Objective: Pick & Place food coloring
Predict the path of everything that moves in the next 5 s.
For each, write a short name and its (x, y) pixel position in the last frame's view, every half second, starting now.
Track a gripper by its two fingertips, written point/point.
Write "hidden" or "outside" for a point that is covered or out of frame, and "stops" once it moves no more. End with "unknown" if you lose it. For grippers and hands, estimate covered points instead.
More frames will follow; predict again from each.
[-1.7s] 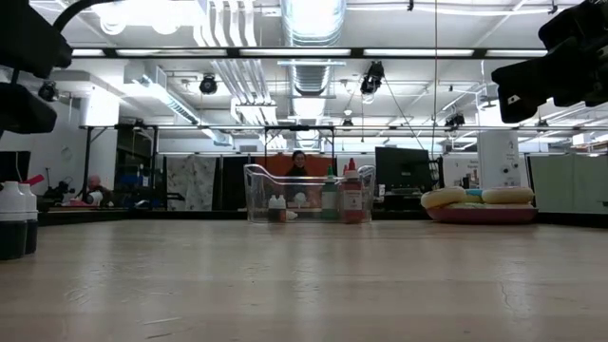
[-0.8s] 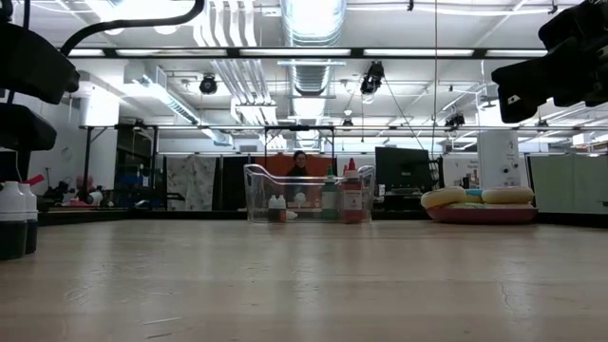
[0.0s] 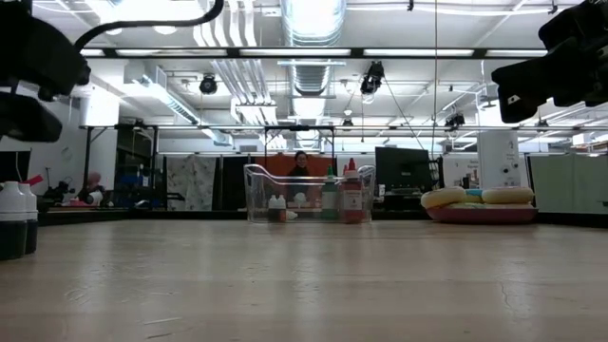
small food coloring bottle: hidden hidden hidden (236, 90) (266, 119) (277, 151) (270, 174) (272, 191) (274, 201) (275, 207) (275, 208)
robot's left gripper: outside (58, 96)/(50, 92) (188, 96)/(187, 94) (240, 90)/(239, 88) (271, 115)/(272, 114) (276, 155)/(278, 154) (268, 173)/(270, 174) (271, 189)/(272, 190) (271, 200)/(272, 201) (271, 200)/(273, 201) (271, 195)/(274, 196)

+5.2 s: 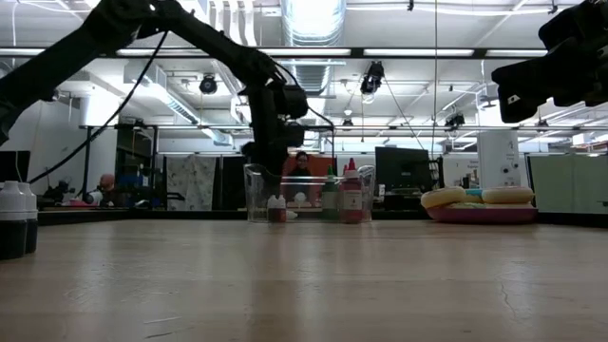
robot's left gripper: (272, 184)/(275, 184) (277, 148)/(280, 148) (280, 105)/(281, 102) (251, 82)/(249, 77) (168, 94)/(158, 87) (109, 132)/(83, 120) (71, 150)/(26, 138) (64, 176)/(15, 168) (63, 185)/(12, 179) (60, 192)/(9, 187) (61, 211)/(9, 209)

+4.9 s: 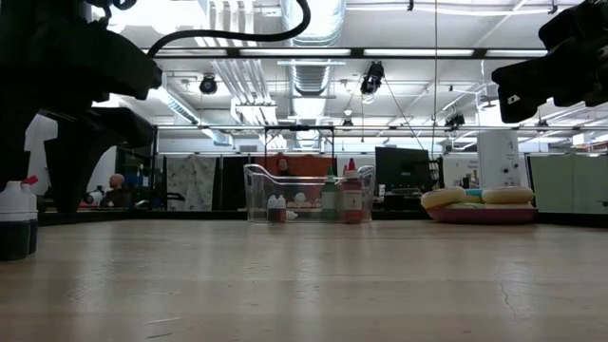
dark blue food coloring bottle: (23, 219) (22, 219) (24, 215) (33, 205) (91, 172) (202, 136) (246, 135) (270, 150) (274, 176) (275, 195) (275, 201)
robot's left gripper: (61, 209)/(9, 207) (48, 213)/(8, 211) (31, 213)/(10, 211) (31, 206)/(20, 205) (105, 160)/(98, 158) (218, 122)/(217, 120) (257, 124)/(257, 124) (272, 146)/(273, 146) (270, 174)/(271, 174) (271, 191)/(272, 191) (272, 199)/(273, 199)

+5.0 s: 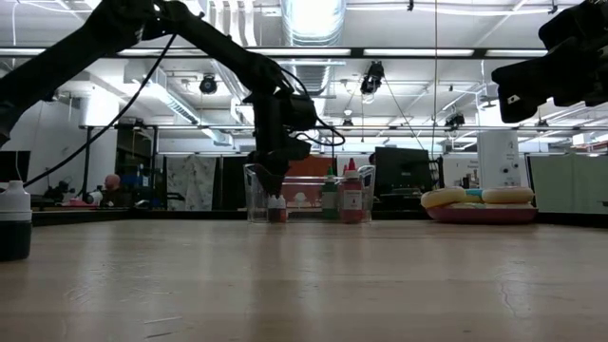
robot's left gripper: (272, 199)/(273, 199) (272, 199)/(273, 199) (271, 200)/(272, 201) (270, 202)/(272, 202) (271, 191)/(274, 192) (281, 155)/(284, 155) (264, 143)/(265, 140) (204, 132)/(199, 126) (137, 99)/(118, 88) (76, 105)/(40, 91) (53, 142)/(11, 133)

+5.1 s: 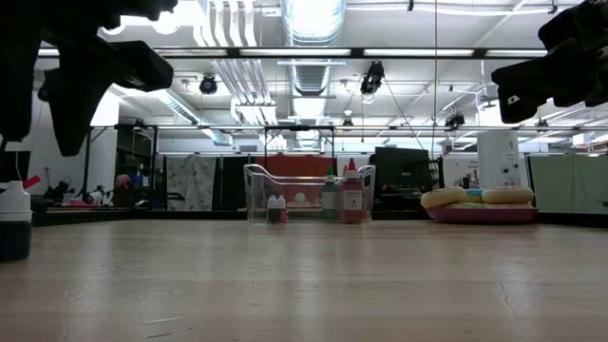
dark green food coloring bottle: (14, 222) (14, 222) (14, 222) (14, 222) (16, 222) (20, 222) (47, 205) (130, 159) (237, 119) (279, 128) (275, 156)
robot's left gripper: (63, 148)/(24, 141) (49, 178)/(9, 174) (43, 190)/(4, 187) (37, 201)/outside (35, 215)/outside (34, 218)/outside (36, 213)/(24, 213) (135, 155)/(129, 152) (243, 112)/(242, 110) (279, 127)/(280, 126) (272, 158)/(273, 158)

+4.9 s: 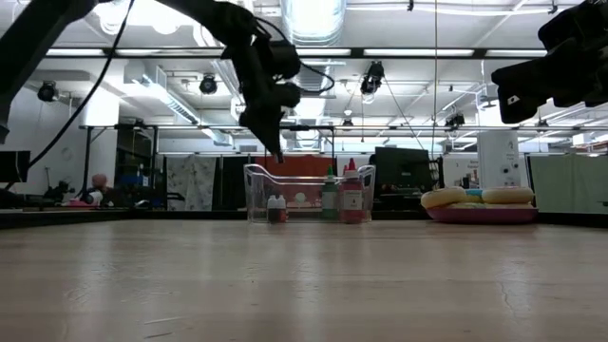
dark green food coloring bottle: (276, 152) (269, 172) (264, 183) (262, 184) (263, 189) (263, 194) (262, 196) (267, 208) stops
robot's left gripper: (275, 152)/(276, 152) (266, 175)/(267, 175) (262, 183)/(263, 183) (260, 178)/(261, 178) (259, 184)/(260, 185) (258, 189)/(259, 189) (258, 189)/(259, 190) (258, 189)/(260, 190) (258, 189)/(260, 190) (269, 161)/(271, 161) (275, 142)/(277, 141)

